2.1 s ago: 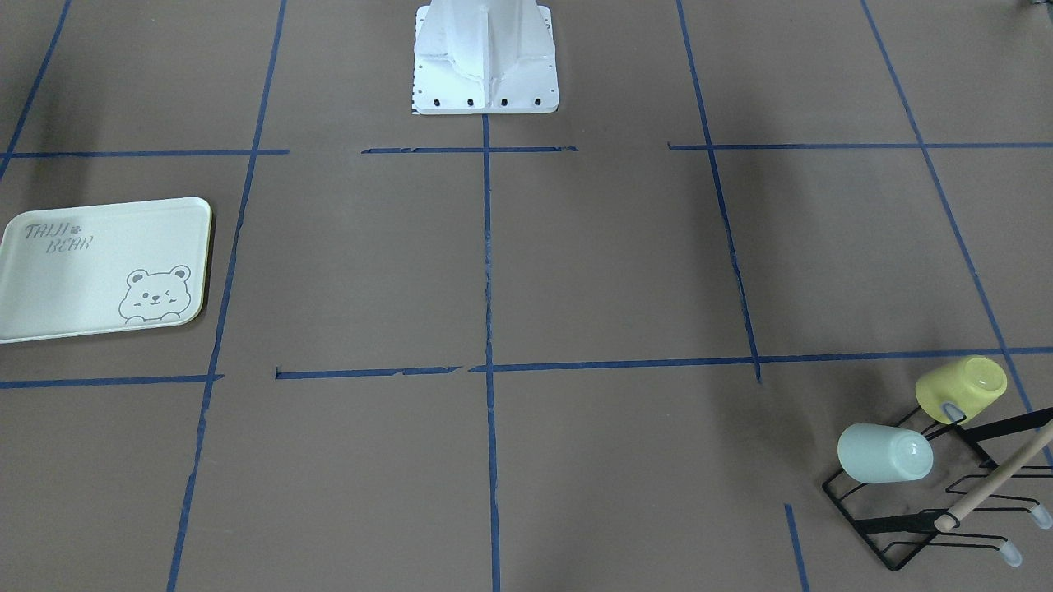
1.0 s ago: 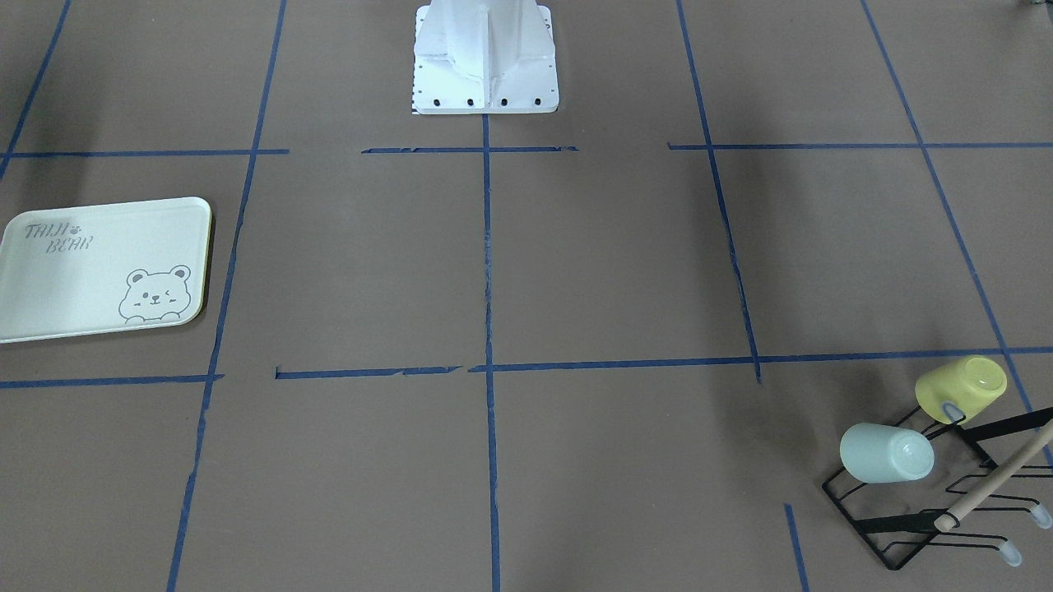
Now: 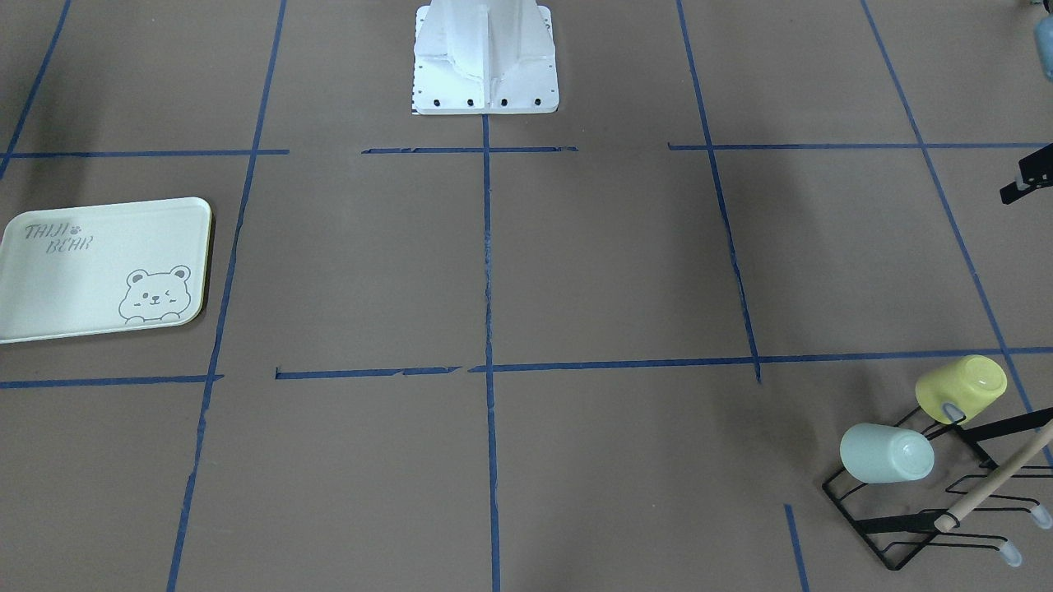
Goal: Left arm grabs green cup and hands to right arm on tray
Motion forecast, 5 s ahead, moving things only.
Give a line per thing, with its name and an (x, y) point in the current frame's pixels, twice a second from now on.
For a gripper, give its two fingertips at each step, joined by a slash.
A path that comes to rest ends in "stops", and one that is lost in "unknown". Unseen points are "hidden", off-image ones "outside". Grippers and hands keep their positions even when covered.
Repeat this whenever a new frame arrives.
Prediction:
pale green cup: (885, 454) (885, 454) (885, 454) (885, 454) (885, 454) (885, 454) (885, 454) (885, 454) (892, 451) (909, 444) (926, 436)
robot's left gripper: outside/(1004, 201) (1037, 268)/(970, 256) (998, 335)/(923, 328) (971, 395)/(897, 391) (941, 430)/(868, 430) (933, 437)/(861, 437) (935, 439)/(864, 440) (934, 447)/(864, 448) (931, 455)/(862, 456) (922, 458)/(864, 458) (955, 445)/(903, 446)

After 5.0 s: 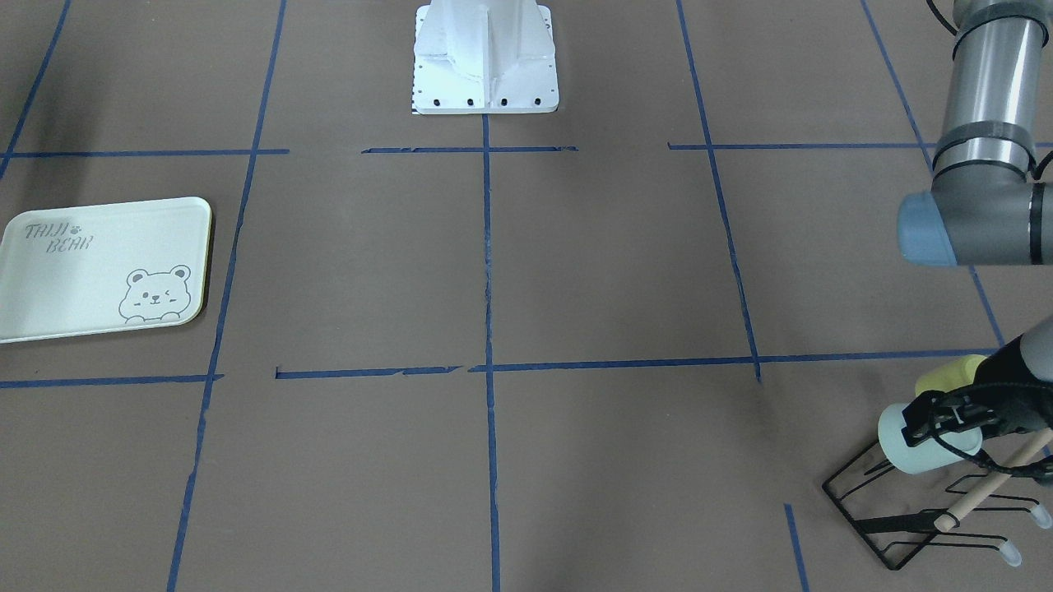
pale green cup: (928, 436) (827, 382) (725, 328) (624, 274) (522, 224) (482, 175) (460, 127) (450, 93) (443, 63) (440, 52) (437, 45)
robot's left gripper: (959, 441)/(907, 441) (973, 396)/(917, 396) (833, 325)/(786, 328) (652, 268)/(613, 268) (542, 227)/(509, 219) (482, 171)/(460, 156) (472, 133)/(459, 115) (465, 103)/(457, 83) (455, 79)/(449, 60) (450, 66)/(443, 46) (447, 61)/(441, 41)
robot's right gripper: outside outside outside (29, 187)/outside (183, 188)/(139, 214) (320, 144)/(294, 171) (331, 59)/(331, 99) (362, 21)/(372, 66) (371, 10)/(382, 57) (389, 2)/(398, 48) outside/(415, 39)

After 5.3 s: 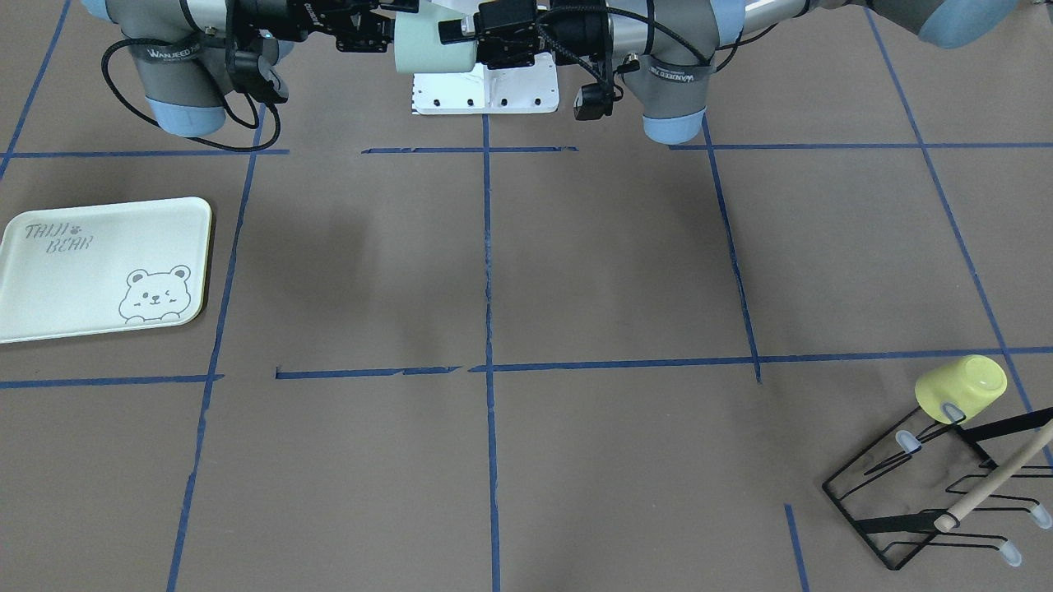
pale green cup: (434, 39) (426, 45) (417, 51) (357, 114) (238, 239) (166, 269) (106, 274) (46, 280) (38, 268) (53, 250) (72, 252)
robot's left gripper: (445, 54)/(439, 33) (445, 52)/(439, 31) (454, 59)/(447, 30) (466, 79)/(460, 52) (472, 93)/(466, 67) (492, 163)/(468, 142) (545, 213)/(500, 200) (613, 218)/(554, 211) (679, 221)/(613, 216) (731, 201)/(662, 197) (733, 199)/(664, 196)
robot's right gripper: (416, 3)/(423, 37) (424, 22)/(425, 27) (416, 33)/(416, 35) (360, 73)/(361, 74) (235, 215)/(235, 215) (124, 313)/(124, 313) (48, 303)/(47, 304) (39, 277)/(37, 277) (35, 250)/(33, 250) (75, 239)/(73, 240) (98, 241)/(96, 241)

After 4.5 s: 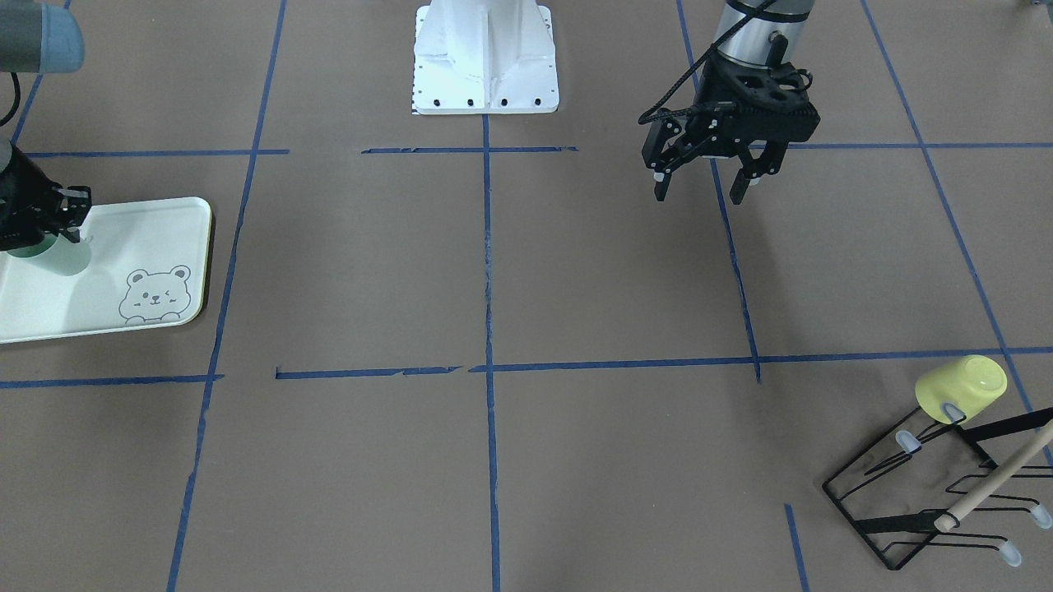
pale green cup: (53, 250) (71, 252) (81, 254) stops
robot's left gripper: (731, 201)/(662, 198) (733, 199)/(664, 196) (731, 199)/(662, 195) (730, 198)/(661, 195) (736, 199)/(666, 194) (799, 193)/(729, 183) (932, 149)/(861, 132) (1050, 152)/(981, 134) outside/(1041, 144) outside/(1047, 154) outside/(1048, 156)
robot's right gripper: (74, 239)/(72, 240) (97, 241)/(95, 241) (109, 250)/(108, 250) (125, 250)/(94, 256) (101, 220)/(25, 233) outside outside outside outside outside outside

